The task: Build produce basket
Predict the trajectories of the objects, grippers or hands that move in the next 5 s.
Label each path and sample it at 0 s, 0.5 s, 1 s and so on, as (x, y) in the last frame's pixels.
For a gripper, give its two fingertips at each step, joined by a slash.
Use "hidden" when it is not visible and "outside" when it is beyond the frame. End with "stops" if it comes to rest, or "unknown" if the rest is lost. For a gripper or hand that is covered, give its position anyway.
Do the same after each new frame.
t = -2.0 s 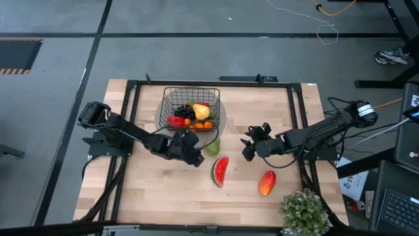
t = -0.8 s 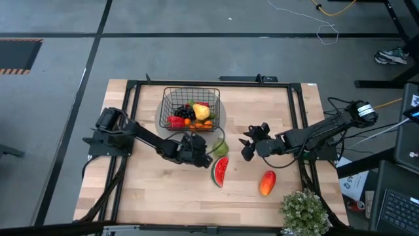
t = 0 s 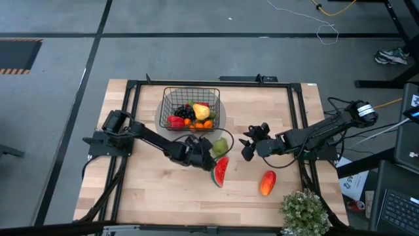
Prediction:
green pear: (220, 147) (228, 148) (226, 147) (217, 146) (215, 148) (214, 149) (215, 150) (214, 150) (212, 150) stops
robot's left gripper: (211, 149)/(211, 149) (221, 147)/(221, 147) (225, 155)/(225, 155) (215, 143)/(215, 143) (196, 136)/(196, 136) stops
robot's right gripper: (239, 139)/(243, 134) (239, 139)/(243, 134) (235, 137)/(239, 132) (231, 135)/(235, 130) (222, 128)/(226, 123) (224, 145)/(227, 139) (226, 143)/(230, 138) (228, 152)/(231, 146) (224, 156)/(226, 149) (220, 158)/(222, 151) (219, 160)/(221, 153)

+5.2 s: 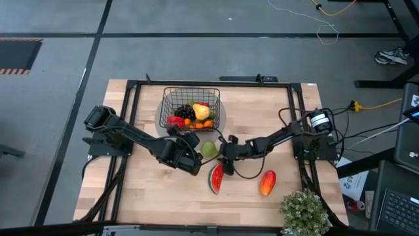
green pear: (209, 150) (209, 150) (211, 149) (210, 134) (189, 108) (183, 106) (177, 103) (174, 102) stops
robot's left gripper: (195, 135)/(195, 135) (195, 135)/(195, 135) (194, 136)/(194, 136) (183, 134)/(183, 134) (174, 125)/(174, 125) (172, 129)/(172, 130) (173, 131)/(173, 132) (180, 136)/(180, 137) (195, 153)/(195, 154) (193, 163)/(193, 163) (192, 165)/(192, 166)
robot's right gripper: (218, 160)/(219, 153) (218, 158)/(219, 154) (219, 157)/(219, 157) (217, 143)/(217, 143) (197, 119)/(197, 119) (187, 118)/(188, 115) (216, 128)/(217, 124) (239, 152)/(240, 147) (224, 172)/(224, 168) (222, 168)/(222, 163) (222, 172)/(221, 162)

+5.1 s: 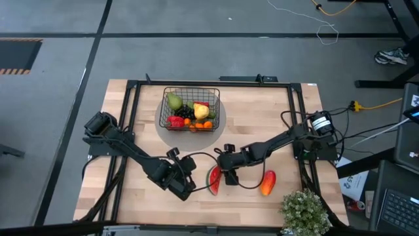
watermelon slice: (214, 180) (210, 180) (208, 177) (207, 162) (207, 143) (205, 123) (198, 114) (195, 112) (192, 110) (189, 108) (188, 108)
robot's right gripper: (221, 173)/(221, 164) (220, 172)/(220, 167) (219, 168)/(219, 168) (216, 162)/(216, 162) (222, 141)/(222, 141) (222, 119)/(222, 119) (213, 112)/(214, 112) (211, 105)/(211, 105) (212, 98)/(212, 98) (207, 105)/(209, 102) (202, 127)/(203, 124)

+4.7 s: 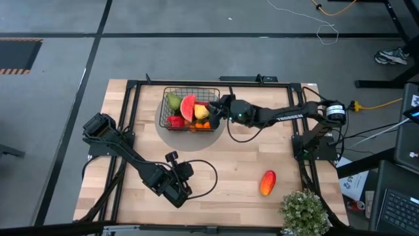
red-orange mango: (268, 183) (268, 183) (268, 183) (268, 183) (268, 183) hidden (236, 162) (237, 155) (238, 156) hidden hidden
robot's right gripper: (206, 106)/(209, 102) (210, 149)/(210, 146) (247, 174)/(250, 172) (269, 175)/(273, 171) (280, 183)/(284, 179) (268, 186)/(272, 183) (243, 177)/(247, 173) (244, 161)/(248, 156) (239, 162)/(240, 153) (239, 164)/(237, 152) (241, 164)/(240, 155)

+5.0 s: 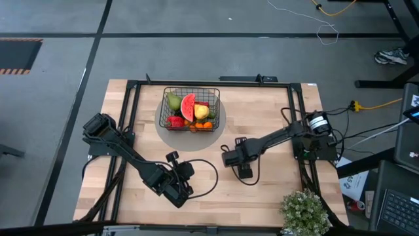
red-orange mango: hidden (234, 121) (214, 111) (189, 100) (184, 98) (184, 98) (184, 98) (184, 98) (187, 99) (194, 95) (187, 114)
robot's left gripper: (192, 168)/(192, 169) (192, 169)/(192, 169) (187, 175)/(187, 175) (183, 172)/(184, 172) (180, 170)/(181, 171) (162, 144)/(162, 145) (162, 137)/(162, 138) (175, 143)/(175, 144) (172, 145)/(172, 145) (166, 147)/(166, 148) (165, 147)/(165, 148)
robot's right gripper: (241, 164)/(240, 155) (236, 134)/(237, 124) (200, 113)/(203, 103) (178, 103)/(177, 94) (179, 103)/(176, 94) (178, 103)/(177, 94) (178, 102)/(177, 93) (178, 101)/(177, 93) (180, 105)/(179, 97) (187, 98)/(191, 89) (189, 97)/(194, 86)

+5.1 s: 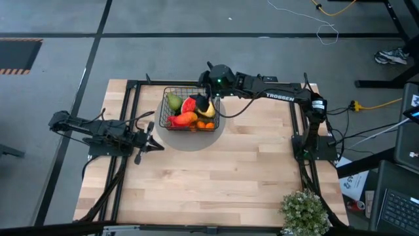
robot's right gripper: (190, 96)/(195, 86) (204, 123)/(210, 114) (204, 130)/(208, 117) (214, 146)/(216, 133) (234, 164)/(234, 151) (259, 172)/(257, 159) (269, 168)/(264, 155) (267, 147)/(266, 135) (265, 140)/(266, 129) (263, 137)/(263, 126) (263, 137)/(263, 126)

